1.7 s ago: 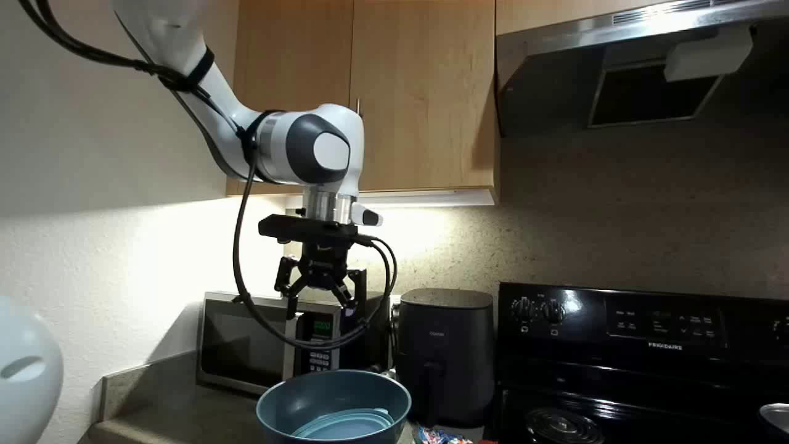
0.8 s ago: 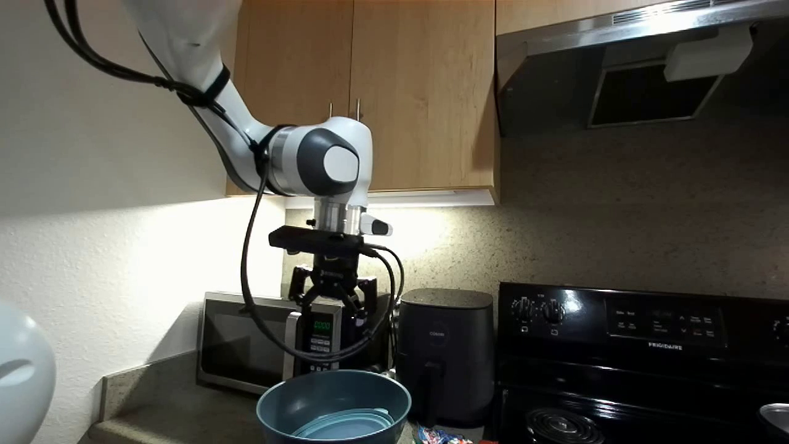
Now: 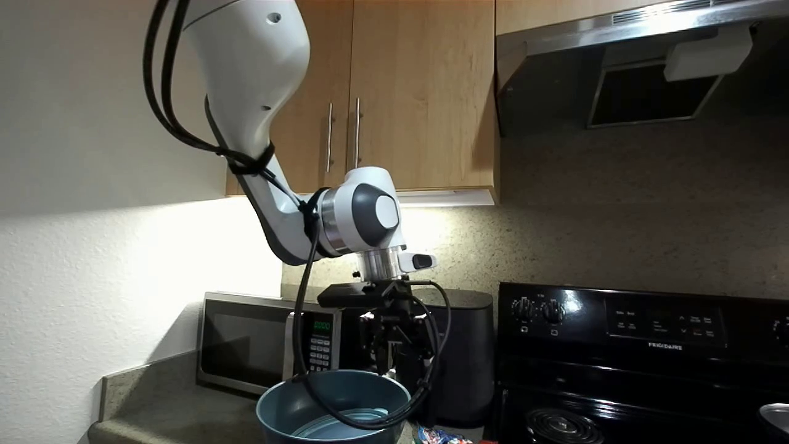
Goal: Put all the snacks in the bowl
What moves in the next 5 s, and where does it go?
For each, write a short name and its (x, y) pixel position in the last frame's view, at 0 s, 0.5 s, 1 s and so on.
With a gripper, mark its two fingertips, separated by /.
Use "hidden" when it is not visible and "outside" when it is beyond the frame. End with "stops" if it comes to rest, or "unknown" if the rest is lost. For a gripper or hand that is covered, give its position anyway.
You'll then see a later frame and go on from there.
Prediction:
red snack packet: (478, 442) (478, 442) (478, 442) (478, 442) (478, 442) (476, 442) (463, 436) (442, 398) (403, 384) (355, 401) (323, 434)
gripper: (427, 381)/(386, 374) (414, 402)/(374, 387) (451, 410)/(411, 397) (452, 421)/(413, 406) (464, 441)/(431, 427) outside outside (450, 402)/(447, 401) (395, 374)/(391, 373) (360, 395)/(353, 393) (391, 399)/(365, 389)

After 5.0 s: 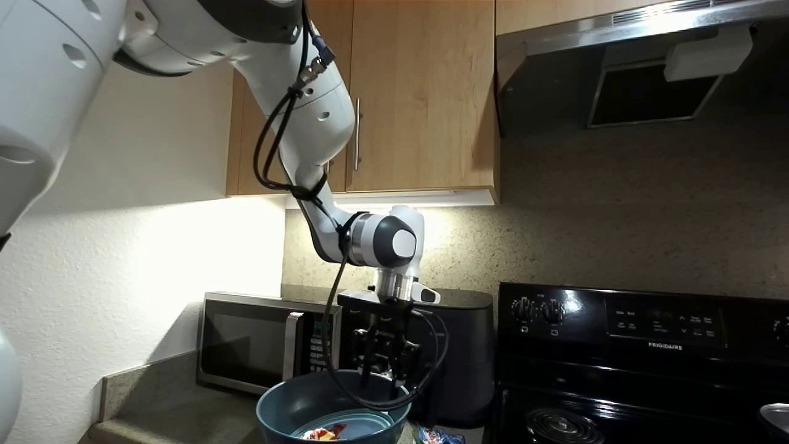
gripper: (391, 399)/(365, 389) (444, 403)/(404, 387) (463, 434)/(421, 413) outside/(414, 435) outside outside outside outside outside outside outside

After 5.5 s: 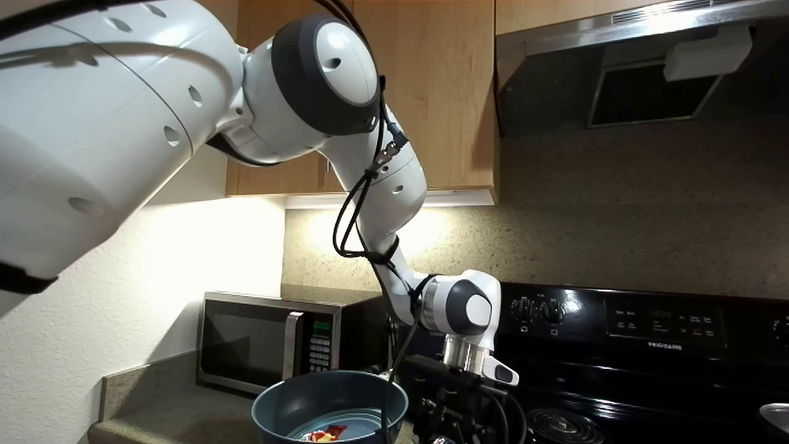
red snack packet: (322, 435) (322, 435) (322, 435) (322, 435) (322, 435) (297, 434) (292, 434) (290, 434) (290, 434) (282, 434) (275, 435)
green snack bag: hidden hidden hidden (456, 402) (426, 388) (398, 387) (391, 373) (371, 361) (323, 364) (309, 400) (315, 424)
large blue bowl: (329, 414) (329, 414) (329, 414) (329, 414) (328, 414) (304, 414) stops
gripper: outside outside outside (459, 412)/(452, 410) (431, 379)/(425, 378) (399, 382)/(393, 381) (390, 369)/(384, 370) (378, 350)/(372, 350) (320, 352)/(313, 352) (310, 380)/(303, 379) (352, 417)/(329, 411)

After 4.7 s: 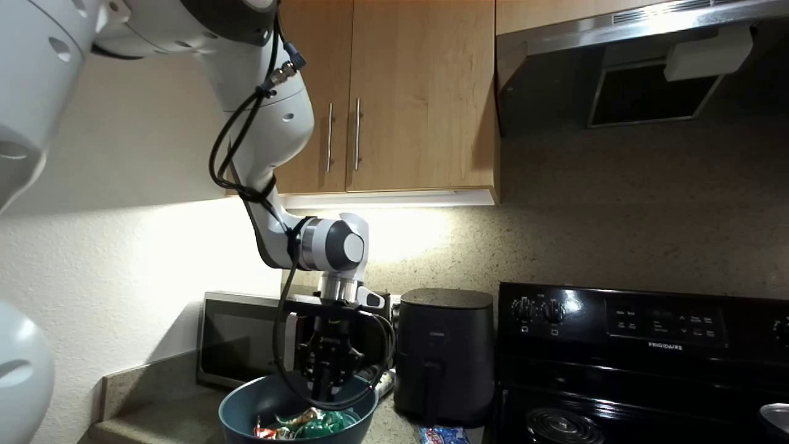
gripper: (327, 406)/(315, 403) (372, 409)/(341, 401) (409, 395)/(370, 385) (436, 412)/(396, 398) (443, 412)/(406, 399) (444, 425)/(406, 411) (449, 442)/(412, 427) outside/(421, 436) outside outside outside/(411, 439)

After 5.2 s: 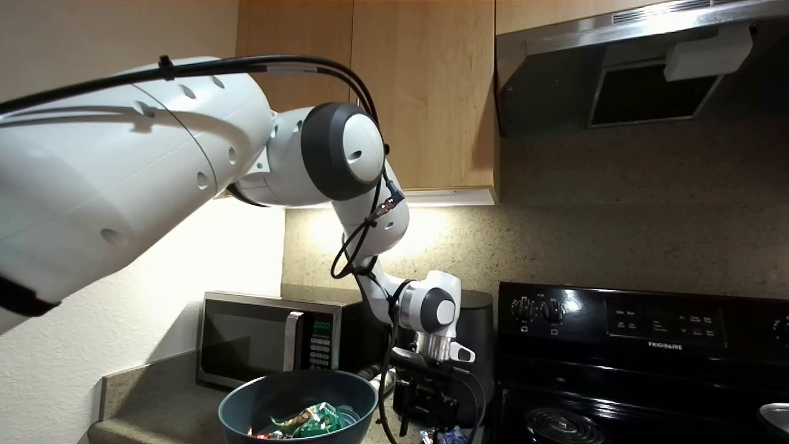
gripper: outside/(405, 436) outside/(407, 440) outside outside outside (433, 420)/(430, 419) (434, 380)/(432, 379) (437, 391)/(422, 388) (448, 417)/(416, 409) (448, 427)/(412, 417) (454, 433)/(423, 424)

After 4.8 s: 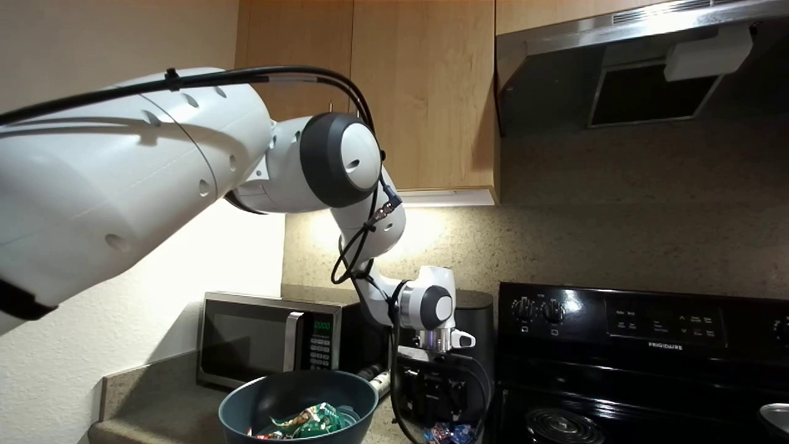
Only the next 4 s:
gripper: (451, 430)/(417, 420) (454, 436)/(425, 427) (466, 438)/(440, 429) (471, 439)/(434, 424) outside/(435, 430) outside outside outside/(439, 438) (466, 434)/(428, 420)

